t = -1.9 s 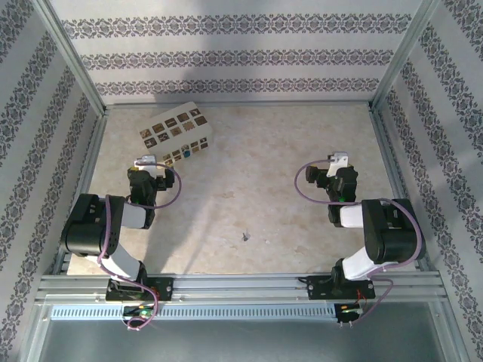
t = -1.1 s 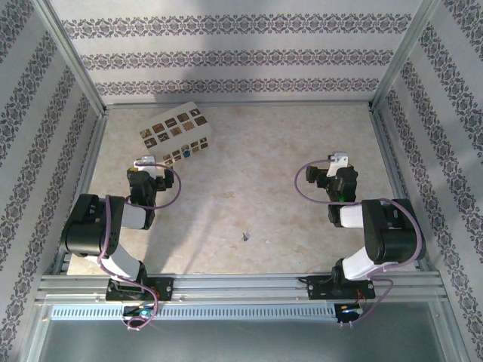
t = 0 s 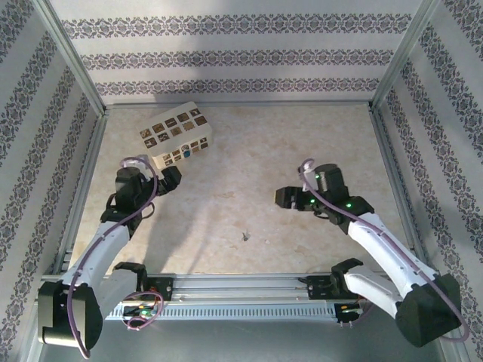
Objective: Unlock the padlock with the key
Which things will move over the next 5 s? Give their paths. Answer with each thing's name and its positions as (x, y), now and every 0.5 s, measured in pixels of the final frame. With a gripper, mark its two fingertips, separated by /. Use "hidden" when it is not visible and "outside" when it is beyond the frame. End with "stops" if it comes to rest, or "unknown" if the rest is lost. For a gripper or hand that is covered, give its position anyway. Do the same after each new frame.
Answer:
small metal keys: (245, 237) (245, 237) hidden hidden hidden hidden hidden (244, 224) (244, 207) (242, 194) (241, 192)
robot's left gripper: (155, 178)/(176, 170) (171, 193)/(190, 183) (172, 191)/(191, 181) (172, 189)/(191, 179) (172, 189)/(191, 179) (172, 188)/(190, 178) (172, 189)/(190, 178) (171, 180)/(190, 172) (204, 171)/(212, 173) (236, 182)/(238, 187) (241, 186)/(242, 190)
robot's right gripper: (276, 196)/(290, 197) (250, 233)/(260, 232) (240, 235)/(247, 234) (241, 237)/(247, 236) (240, 236)/(245, 235) (242, 238)/(247, 237) (243, 239)/(247, 238) (243, 234)/(243, 233) (250, 202)/(250, 202) (243, 194)/(243, 193) (242, 193)/(242, 193)

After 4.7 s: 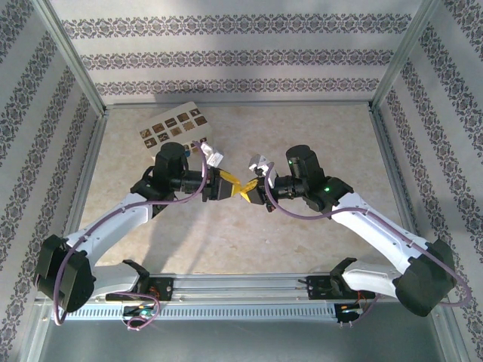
small metal keys: (241, 192) (241, 192) (240, 189) (239, 181) (239, 179) stops
robot's left gripper: (239, 184)/(241, 188) (241, 187)/(242, 189) (240, 182)/(240, 182) (237, 174)/(237, 174) stops
robot's right gripper: (242, 193)/(242, 193) (241, 193)/(241, 193) (249, 186)/(251, 181) (249, 181)/(252, 175) (240, 184)/(242, 180) (237, 185)/(240, 182) (236, 186)/(238, 183) (236, 185)/(238, 183) (237, 184)/(238, 182) stops

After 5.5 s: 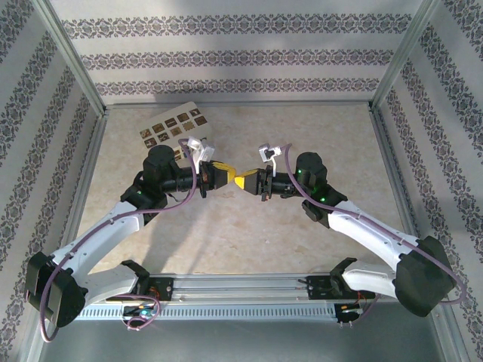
small metal keys: (236, 178) (238, 179) (242, 181) (253, 187) (259, 190) (263, 190) (275, 188) (290, 187) (293, 186) (277, 184) (252, 180)
white box with picture squares: (177, 134) (177, 134) (177, 134) (177, 134) (177, 134) (177, 134) (186, 140) (212, 153) (227, 160) stops
small blue padlock: (186, 153) hidden hidden (186, 153) (186, 153) (186, 153) (189, 159) hidden (217, 182) stops
robot's left gripper: (235, 172)/(235, 172) (235, 171)/(235, 171) (208, 146)/(224, 154) (190, 130)/(215, 133) (195, 123)/(218, 127) (198, 125)/(220, 129) (208, 136)/(230, 143) (231, 161)/(252, 170) (245, 171)/(265, 180) (223, 164)/(245, 173) (191, 185)/(209, 186)
robot's right gripper: (236, 180)/(236, 180) (236, 180)/(236, 180) (244, 185)/(244, 185) (255, 191)/(256, 191) (261, 195)/(261, 195) (266, 195)/(266, 195) (276, 192)/(276, 191) (293, 188)/(293, 188) (294, 189)/(294, 189) (279, 192)/(279, 192) (249, 179)/(249, 179)

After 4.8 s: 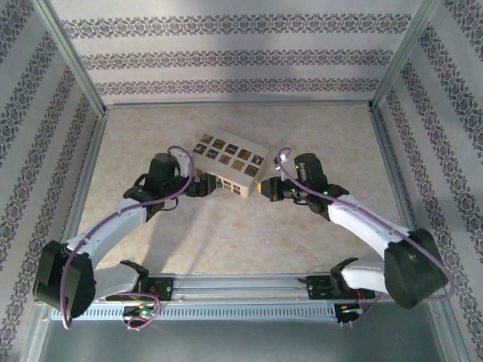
small metal keys: (257, 183) (245, 175) (241, 172) (241, 173) (241, 173) (241, 173) (241, 173) (243, 175) (244, 181) (241, 190) (239, 200)
robot's left gripper: (193, 177)/(214, 180) (199, 189)/(213, 189) (205, 191)/(217, 191) (210, 184)/(220, 187) (215, 185)/(223, 187) (218, 183)/(225, 185) (220, 182)/(226, 183) (221, 181)/(226, 182) (226, 185)/(229, 186) stops
robot's right gripper: (259, 187)/(259, 187) (243, 174)/(244, 174) (242, 176)/(242, 177) (242, 176)/(242, 176) (242, 176)/(242, 176) (242, 176)/(242, 176) (242, 176)/(242, 176) (242, 176)/(242, 176) (246, 196)/(246, 196) (242, 209)/(242, 209) (239, 203)/(240, 203)

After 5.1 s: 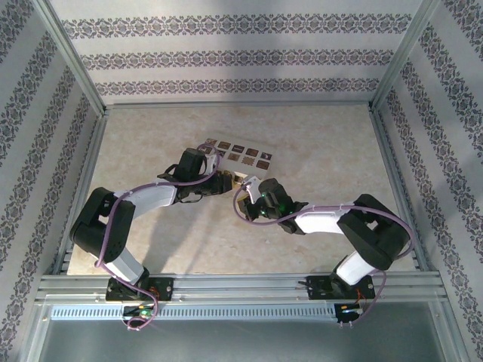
small metal keys: (238, 198) (236, 192) (237, 190) (237, 189) (236, 187) (236, 184) (235, 179) (234, 179) (236, 184) stops
robot's left gripper: (229, 186)/(233, 186) (229, 187)/(233, 186) (229, 187)/(233, 186) (230, 187)/(233, 186) (230, 186)/(234, 185) (230, 184)/(233, 184) (230, 179)/(234, 178) (230, 177)/(234, 176) (232, 184)/(237, 183) (229, 189)/(238, 186) (207, 178)/(217, 174)
robot's right gripper: (238, 201)/(239, 201) (236, 196)/(237, 195) (238, 193)/(238, 193) (237, 193)/(237, 193) (236, 191)/(237, 191) (235, 189)/(236, 189) (234, 182)/(234, 182) (234, 180)/(234, 180) (237, 187)/(238, 187) stops

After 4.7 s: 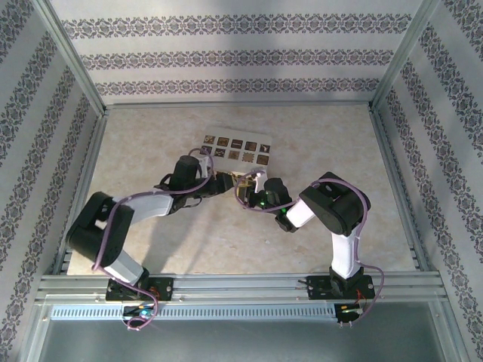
robot's left gripper: (223, 186)/(233, 182) (201, 178)/(210, 173) (199, 187)/(206, 180) (203, 187)/(207, 179) (212, 186)/(216, 178) (219, 184)/(221, 177) (226, 185)/(229, 179) (230, 184)/(232, 179) (231, 182)/(232, 179) stops

